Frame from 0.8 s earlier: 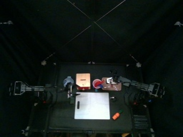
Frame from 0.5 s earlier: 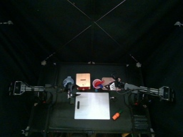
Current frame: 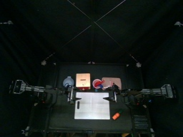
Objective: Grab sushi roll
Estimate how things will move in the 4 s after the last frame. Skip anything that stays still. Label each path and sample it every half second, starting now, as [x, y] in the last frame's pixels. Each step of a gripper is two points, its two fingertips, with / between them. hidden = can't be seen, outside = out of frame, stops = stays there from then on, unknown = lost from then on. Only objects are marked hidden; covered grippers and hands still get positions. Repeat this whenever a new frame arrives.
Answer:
left gripper: [81, 99]/[82, 91] [80, 99]/[81, 92] [80, 100]/[81, 93] [80, 99]/[81, 92] [80, 97]/[80, 91] [78, 99]/[79, 95] [78, 97]/[79, 94] [79, 96]/[79, 94] [79, 94]/[80, 94]

